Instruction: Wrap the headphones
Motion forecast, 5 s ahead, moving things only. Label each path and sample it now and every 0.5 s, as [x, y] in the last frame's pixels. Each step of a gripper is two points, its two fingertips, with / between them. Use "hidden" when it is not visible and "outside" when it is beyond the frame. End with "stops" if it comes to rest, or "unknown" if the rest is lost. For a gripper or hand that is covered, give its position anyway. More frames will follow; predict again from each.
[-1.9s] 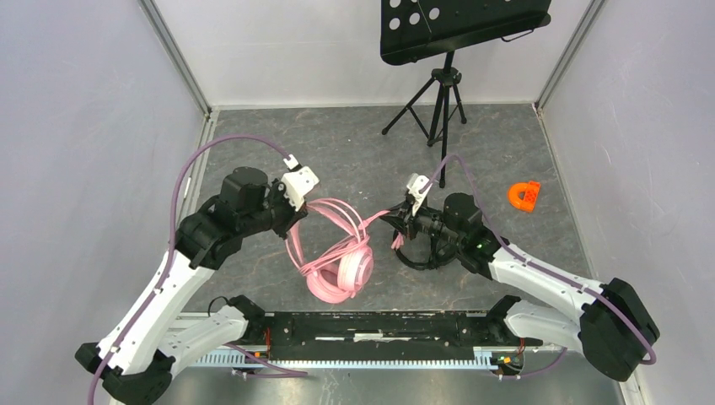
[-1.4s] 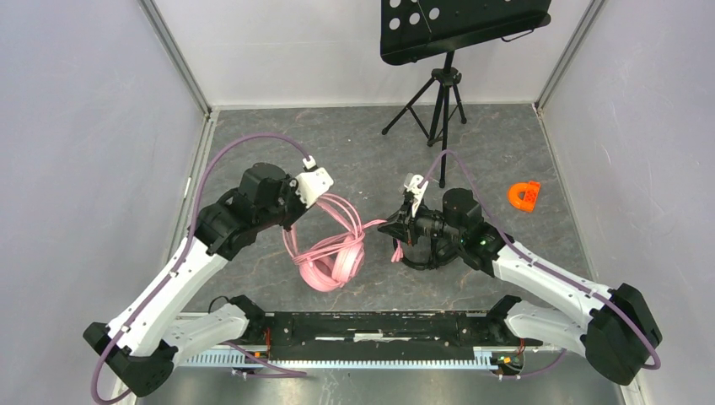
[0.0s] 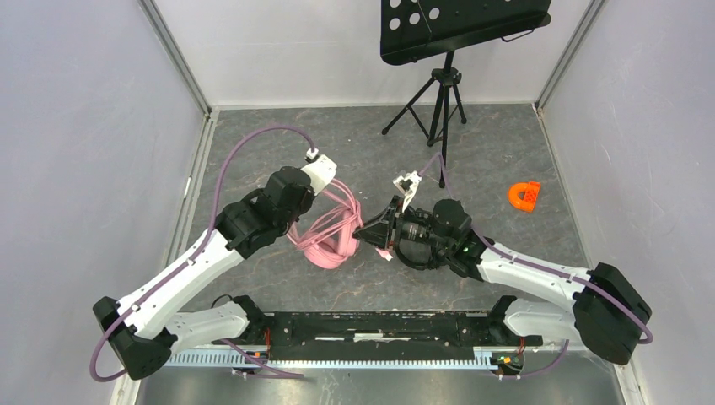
pink headphones with cable: [327, 227] [333, 219] [337, 212] [339, 206] [341, 202] [341, 202] [344, 202] stops
robot's left gripper: [293, 190]/[293, 190] [293, 193]/[293, 193] [294, 202]/[294, 202] [294, 197]/[294, 197] [295, 195]/[295, 195] [295, 195]/[295, 195] [299, 197]/[299, 197] stops
robot's right gripper: [353, 234]/[355, 230] [345, 220]/[348, 217] [346, 215]/[353, 211] [349, 218]/[356, 213] [359, 218]/[367, 212] [367, 217]/[372, 212] [359, 224]/[362, 221] [354, 215]/[357, 213] [360, 206]/[362, 204] [361, 215]/[364, 212] [370, 220]/[376, 215]

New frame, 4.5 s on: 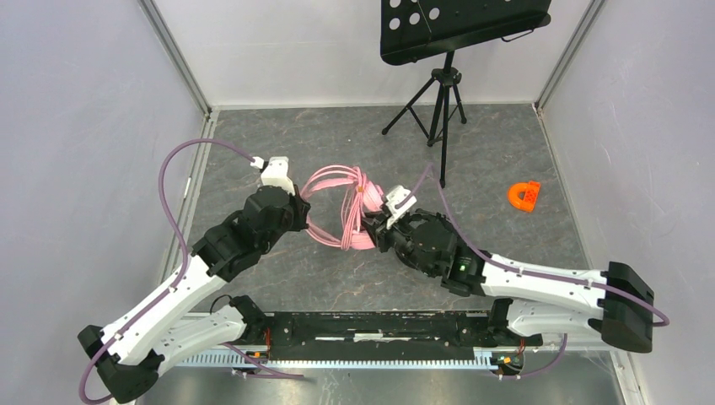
robot's left gripper: [307, 204]/[307, 204] [305, 199]/[305, 199] [306, 199]/[306, 199] [309, 199]/[309, 199] [308, 201]/[308, 201] [306, 202]/[306, 202] [307, 206]/[307, 206] [303, 202]/[303, 202] [305, 211]/[305, 211] [306, 216]/[308, 215] [301, 219]/[311, 213]
robot's right gripper: [361, 216]/[365, 213] [370, 220]/[376, 215] [354, 213]/[359, 209] [361, 215]/[362, 214] [357, 217]/[357, 217] [361, 226]/[366, 222] [371, 237]/[388, 222] [375, 245]/[400, 221] stops

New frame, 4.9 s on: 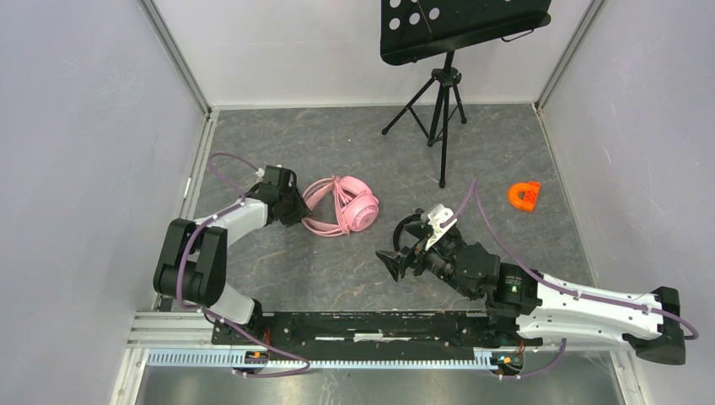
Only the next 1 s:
robot's left gripper: [302, 219]/[311, 214] [291, 179]/[316, 168] [290, 181]/[311, 185]
robot's right gripper: [377, 250]/[403, 226] [388, 237]/[419, 217] [424, 209]/[461, 198]

